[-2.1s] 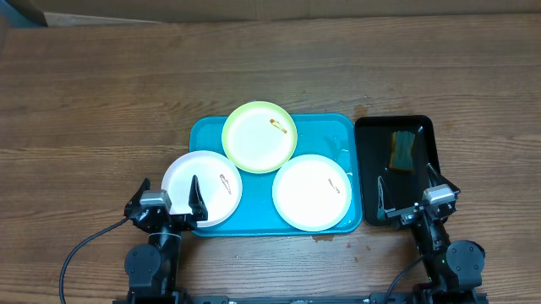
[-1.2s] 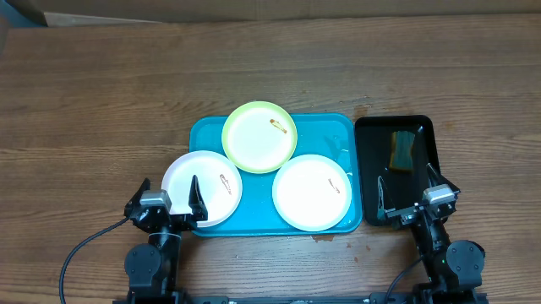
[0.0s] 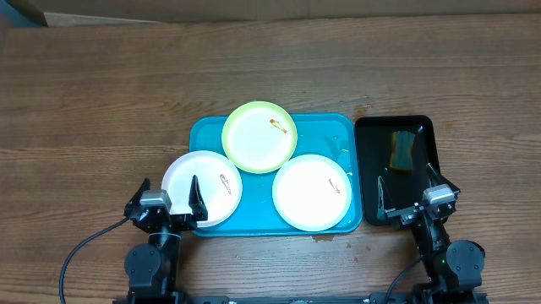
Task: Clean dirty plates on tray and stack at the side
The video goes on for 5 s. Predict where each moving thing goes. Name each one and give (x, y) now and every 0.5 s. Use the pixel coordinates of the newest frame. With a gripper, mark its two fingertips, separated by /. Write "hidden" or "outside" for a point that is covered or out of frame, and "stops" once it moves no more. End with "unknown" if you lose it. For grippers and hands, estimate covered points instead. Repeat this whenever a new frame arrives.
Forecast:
robot's left gripper: (149, 180)/(193, 177) (149, 180)/(193, 177) (145, 178)/(190, 175) (133, 175)/(184, 173) (197, 139)/(215, 136) (247, 188)/(271, 187) (258, 196)/(284, 196) (254, 203)/(277, 201) (260, 202)/(275, 200) (262, 206)/(277, 205) (269, 203)/(280, 202)
robot's right gripper: (380, 179)/(426, 166) (380, 179)/(426, 166) (380, 179)/(426, 166) (380, 179)/(426, 166) (380, 179)/(426, 166) (380, 179)/(426, 166) (383, 179)/(422, 172) (396, 124)/(443, 129) (411, 121)/(455, 130) (405, 139)/(438, 147) (399, 156)/(428, 165)

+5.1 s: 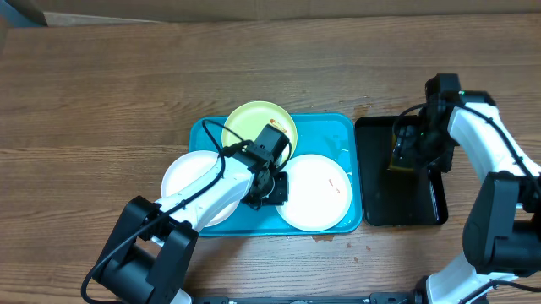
robot's right gripper: (397, 159)/(426, 167) (387, 167)/(403, 171) (384, 165)/(411, 171) (391, 155)/(408, 159) (385, 138)/(412, 144) (387, 134)/(413, 140) (400, 138)/(401, 138) (392, 155)/(414, 160) (394, 159)/(410, 162) (387, 161)/(402, 165) (385, 155)/(403, 160)

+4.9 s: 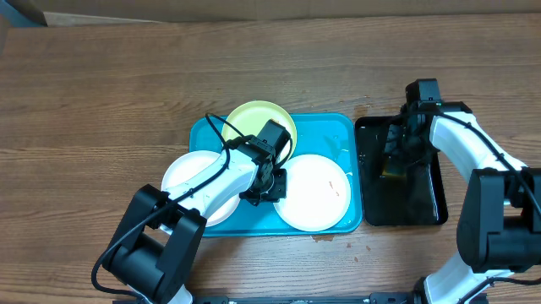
green and yellow sponge: (396, 159) (397, 163) (391, 163) (390, 160) (391, 155) (389, 154) (385, 157) (358, 164) (335, 177) (330, 182) (322, 189)
robot's right gripper: (386, 154)/(404, 158) (396, 163)/(396, 163) (390, 163)/(390, 163) (389, 159)/(389, 159) (391, 153)/(391, 153) (393, 153)/(393, 153) (391, 157)/(391, 157) (352, 165)/(352, 165) (332, 176)/(332, 176) (331, 181)/(331, 181) (320, 189)/(320, 189)

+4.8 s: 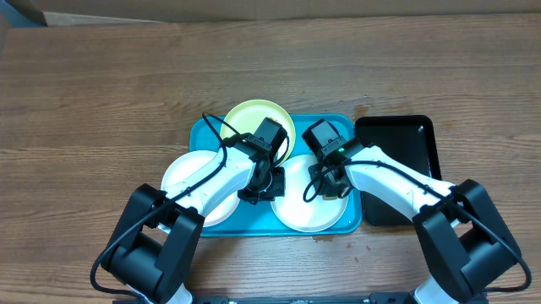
green and yellow sponge: (330, 183) (309, 198) (320, 191) (327, 191) (329, 195) (326, 197) (303, 196) (366, 155) (391, 161) stops
robot's right gripper: (329, 183)/(329, 183) (309, 201)/(309, 201) (319, 183)/(320, 183) (321, 193)/(330, 189) (323, 202)/(333, 198) (329, 203)/(329, 203) (303, 206)/(303, 206) (365, 156)/(365, 156) (386, 164)/(400, 166) (392, 121)/(432, 131) (428, 116)/(465, 136)

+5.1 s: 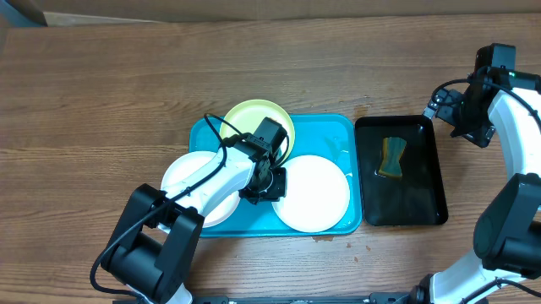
white plate: (311, 193) (316, 193) (313, 183) (321, 154) (348, 143) (375, 132) (402, 136) (425, 128) (419, 117) (381, 124) (274, 96)
robot's left gripper: (271, 197)/(279, 197) (275, 197)/(282, 197) (273, 191)/(273, 191) (282, 141)/(282, 141) (322, 123)/(322, 123) (337, 115)/(337, 115) (366, 117)/(366, 117) (404, 122)/(404, 122) (401, 106)/(401, 106) (361, 114)/(361, 114) (236, 75)/(236, 74)
robot's right gripper: (428, 116)/(465, 136) (428, 116)/(465, 136) (428, 116)/(465, 136) (428, 116)/(465, 136) (428, 116)/(465, 136) (440, 92)/(475, 114) (476, 95)/(506, 125) stops

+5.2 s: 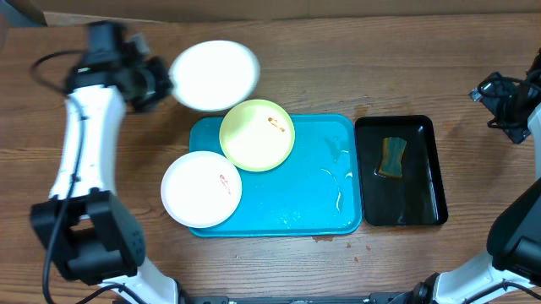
white plate: (214, 75) (166, 98) (137, 112) stops
yellow-green plate: (257, 135) (257, 135) (257, 135) (257, 135) (257, 135) (257, 135) (261, 135) (274, 137) (293, 140) (305, 141) (305, 141)
robot's left gripper: (165, 88)/(165, 88) (89, 114)/(89, 114) (95, 127)/(109, 113) (172, 110)/(189, 100) (211, 122)/(231, 119) (214, 132)/(227, 131) (217, 141)/(230, 140) (230, 144)/(239, 143) (262, 155)/(270, 156) (265, 166)/(283, 163) (284, 176)/(292, 171)

